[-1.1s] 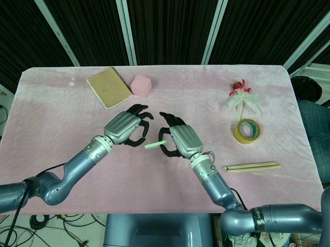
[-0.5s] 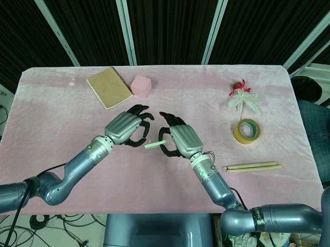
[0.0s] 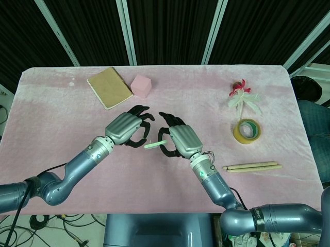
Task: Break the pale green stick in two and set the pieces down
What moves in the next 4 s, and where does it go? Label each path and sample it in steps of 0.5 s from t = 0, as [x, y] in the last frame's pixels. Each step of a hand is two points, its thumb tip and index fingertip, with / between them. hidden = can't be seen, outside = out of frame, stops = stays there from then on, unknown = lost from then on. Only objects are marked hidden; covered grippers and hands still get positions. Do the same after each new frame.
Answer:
long pale green stick piece: [156, 145] [160, 143] [171, 142] [191, 142] [192, 153] [193, 161] stops
short pale green stick piece: [148, 140] [145, 139] [136, 136] [115, 135] [102, 148] [100, 164] stops
left robot hand: [146, 139]/[144, 138] [144, 139]/[142, 137] [133, 137]/[131, 135] [112, 135]/[111, 133] [99, 147]/[98, 145] [101, 161]/[108, 146] [94, 158]/[101, 124] [68, 164]/[73, 126] [34, 192]/[28, 152]
right robot hand: [160, 145]/[160, 142] [165, 145]/[164, 141] [176, 143]/[175, 139] [196, 143]/[195, 139] [197, 154]/[196, 151] [193, 166]/[193, 156] [207, 162]/[208, 127] [252, 159]/[258, 121] [276, 188]/[288, 150]

